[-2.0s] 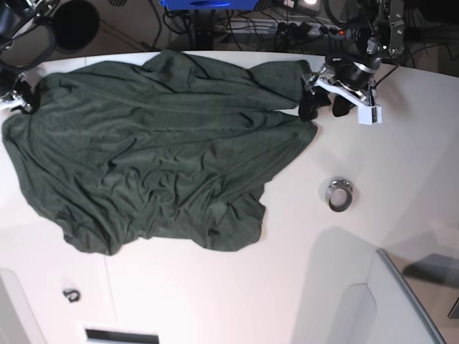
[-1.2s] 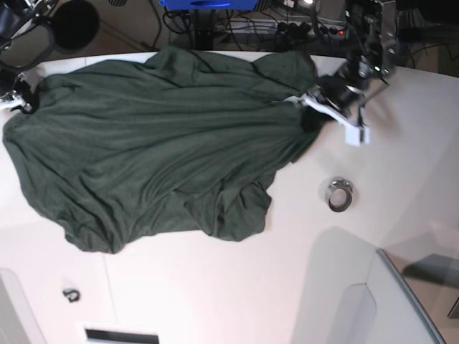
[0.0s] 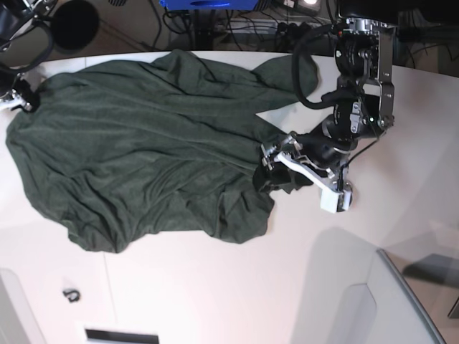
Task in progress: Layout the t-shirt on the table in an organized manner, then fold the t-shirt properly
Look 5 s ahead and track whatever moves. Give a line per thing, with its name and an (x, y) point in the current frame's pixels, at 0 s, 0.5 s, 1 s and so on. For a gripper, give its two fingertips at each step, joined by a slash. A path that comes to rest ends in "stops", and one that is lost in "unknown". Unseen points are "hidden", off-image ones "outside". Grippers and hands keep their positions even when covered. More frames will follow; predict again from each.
dark green t-shirt: (147, 147) (147, 147) (147, 147) (146, 156) (139, 203) (132, 250) (142, 267) (152, 230) (153, 222) (151, 219) (151, 190)
small black clip: (72, 295) (72, 295) (72, 295) (72, 295) hidden hidden hidden hidden (50, 289) stops
robot's left gripper: (293, 179)/(257, 184) (297, 131)/(262, 132) (284, 163)/(248, 162) (289, 151)/(287, 151) (319, 112)/(317, 113) (276, 242)/(274, 242) (312, 309)/(310, 309) (268, 181)/(266, 181) (292, 200)/(290, 200) (310, 207)/(308, 207) (312, 153)/(310, 153)
robot's right gripper: (35, 110)/(35, 110) (34, 110)/(34, 110) (34, 111)/(33, 111) (34, 111)/(33, 111) (19, 95)/(18, 94) (7, 238)/(6, 238) outside (25, 166)/(25, 166) outside outside (24, 105)/(23, 104)

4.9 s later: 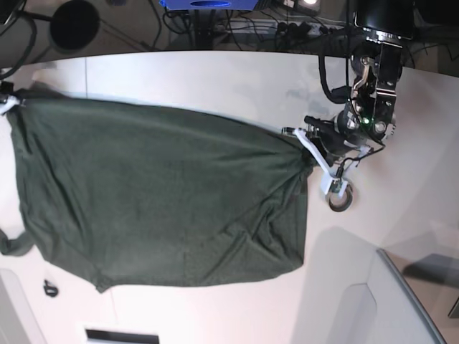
dark green t-shirt: (151, 192) (154, 183) (155, 180) (157, 178) (153, 185) (126, 277) (147, 262) (170, 217) (171, 214) stops
robot's left gripper: (309, 157)/(307, 156) (312, 138)/(310, 138) (313, 132)/(311, 132) (312, 178)/(310, 178) (317, 147)/(315, 147) outside (321, 238)/(319, 238) (312, 183)/(310, 182) (325, 167)/(323, 166) (324, 164)/(322, 164) (336, 193)/(316, 189)
robot's right gripper: (18, 113)/(18, 112) (23, 99)/(22, 99) (24, 97)/(23, 97) (10, 126)/(9, 126) (16, 125)/(15, 125) outside (1, 233)/(0, 233) (19, 172)/(19, 172) (25, 156)/(25, 156) (33, 160)/(32, 160) (26, 214)/(5, 208)

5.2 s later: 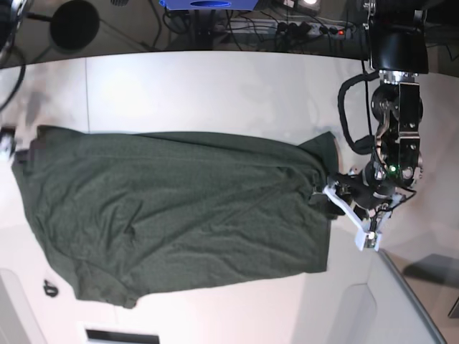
dark green t-shirt: (174, 211) (174, 211) (174, 211) (174, 211) (177, 210) (187, 211) (192, 212) (189, 213) (188, 214) (188, 213) (183, 205)
robot's left gripper: (349, 212)/(327, 210) (280, 209)/(260, 205) (281, 203)/(261, 199) (283, 204)/(262, 201) (283, 206)/(262, 202) (282, 207)/(262, 203) (284, 201)/(264, 197) (290, 197)/(269, 193) (295, 191)/(275, 187) (312, 191)/(292, 187) (312, 190)/(292, 185)
robot's right gripper: (17, 161)/outside (52, 129)/(29, 129) (58, 137)/(36, 137) (59, 143)/(54, 143) (58, 133)/(56, 134) (37, 202)/(34, 203) (122, 234)/(111, 240) (106, 161)/(77, 170) (107, 161)/(80, 164) (93, 142)/(92, 143) (16, 140)/(14, 140)

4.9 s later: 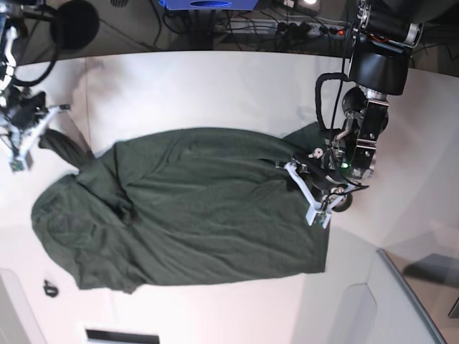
dark green t-shirt: (186, 211) (172, 190) (169, 185) (169, 185) (170, 185) (169, 196) (169, 206) (175, 204) (195, 202) (207, 200) (207, 199)
robot's left gripper: (312, 190)/(291, 185) (310, 191)/(290, 186) (304, 190)/(284, 185) (302, 182)/(282, 177) (306, 179)/(286, 174) (291, 175)/(271, 168) (295, 178)/(276, 168) (249, 171)/(229, 160) (300, 160)/(281, 148) (314, 161)/(295, 150) (313, 161)/(294, 150)
robot's right gripper: (51, 137)/(49, 138) outside (20, 123)/(4, 119) (69, 175)/(32, 180) (66, 175)/(38, 173) (32, 231)/(31, 231) (36, 292)/(35, 292) (47, 292)/(46, 293) (105, 275)/(104, 276) (170, 238)/(152, 250) (85, 203)/(54, 201)

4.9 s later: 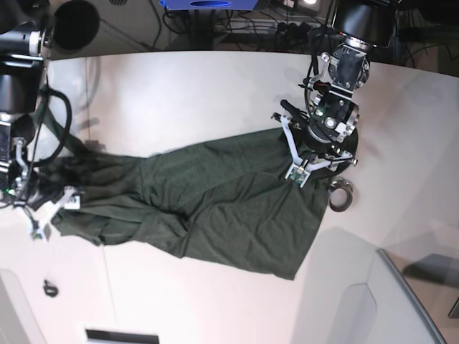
dark green t-shirt: (207, 199) (207, 199) (207, 199) (208, 199) (209, 199) (212, 199) (212, 199) (212, 199) (205, 192) (201, 187) (201, 186)
robot's right gripper: (82, 205)/(50, 204) (82, 193)/(54, 191) (73, 182)/(71, 182) (68, 204)/(67, 204) (158, 209)/(157, 210) (222, 226)/(198, 240) (103, 189)/(71, 195) (93, 178)/(87, 179) (99, 127)/(98, 127) (86, 79)/(85, 80) (86, 149)/(49, 154)

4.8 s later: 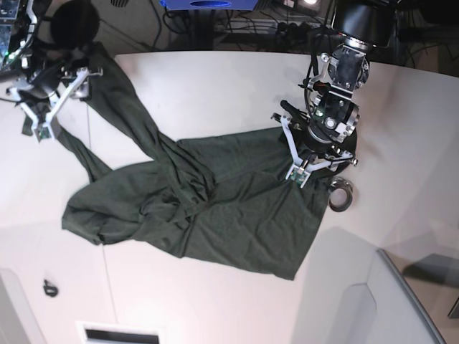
dark green t-shirt: (201, 186) (201, 185) (202, 184) (205, 184) (211, 185) (217, 186) (223, 186) stops
robot's left gripper: (314, 161)/(294, 150) (314, 161)/(294, 150) (314, 157)/(294, 146) (319, 175)/(298, 166) (325, 165)/(305, 157) (336, 158)/(316, 150) (340, 154)/(320, 145) (327, 148)/(308, 137) stops
robot's right gripper: (93, 101)/(67, 105) (78, 232)/(45, 231) (91, 211)/(65, 209) (59, 139)/(25, 143) (41, 136)/(37, 136) (34, 269)/(31, 268) outside outside (112, 305)/(82, 307) (189, 256)/(157, 267) (188, 243)/(157, 253)

